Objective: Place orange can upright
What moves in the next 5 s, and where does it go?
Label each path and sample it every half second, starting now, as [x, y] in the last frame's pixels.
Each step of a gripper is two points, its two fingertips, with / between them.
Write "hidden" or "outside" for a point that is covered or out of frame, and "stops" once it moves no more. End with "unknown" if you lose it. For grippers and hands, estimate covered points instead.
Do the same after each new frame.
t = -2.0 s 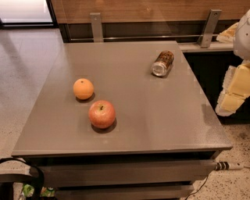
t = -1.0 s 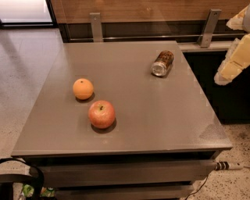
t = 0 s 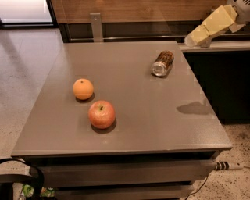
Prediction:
robot gripper: [187, 42]/[233, 31] [179, 35]/[232, 36] [176, 29]/[232, 35] [172, 25]/[231, 33] [161, 23]/[229, 32] [153, 27]/[216, 39] [149, 30]/[206, 46] [148, 33]/[203, 50] [147, 38]/[198, 56] [146, 40]/[196, 57] [145, 41]/[193, 59]

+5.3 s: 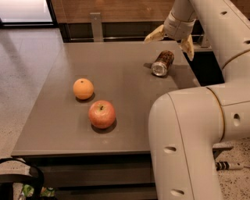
robot gripper: [145, 42]/[191, 60] [143, 46]/[190, 63] [143, 51]/[189, 68] [143, 52]/[189, 68] [143, 54]/[188, 69] [142, 54]/[188, 69] [147, 60]/[180, 70] [151, 65]/[173, 70] [152, 64]/[171, 69] [153, 63]/[172, 68] [155, 61]/[174, 67]

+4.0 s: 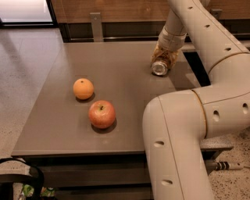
orange can: [163, 62] [165, 61] [166, 60] [170, 58] [178, 55] [185, 52] [192, 52] [192, 51] [196, 38] [199, 28] [196, 23]
robot gripper: [152, 64]/[171, 69] [153, 63]/[172, 68] [155, 61]/[174, 67] [158, 59]/[177, 65] [166, 56]/[186, 62] [173, 52]/[194, 59] [179, 50]/[201, 59] [180, 47]/[201, 57] [184, 34]/[203, 45] [186, 24]/[204, 33] [183, 22]/[198, 23]

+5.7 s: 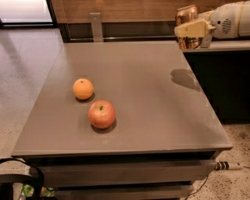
orange can: [188, 28] [186, 28] [183, 27] [168, 30] [161, 38] [155, 46] [151, 52] [149, 60] [148, 64] [147, 65] [146, 65]
robot gripper: [176, 31]/[189, 23] [173, 32]/[186, 21] [171, 32]/[184, 20] [157, 36]/[167, 23] [150, 43]/[160, 30] [146, 51]/[155, 38] [143, 58]/[151, 46] [140, 64]/[149, 53] [139, 68]/[148, 56] [138, 69]/[147, 58] [135, 71]/[146, 56]

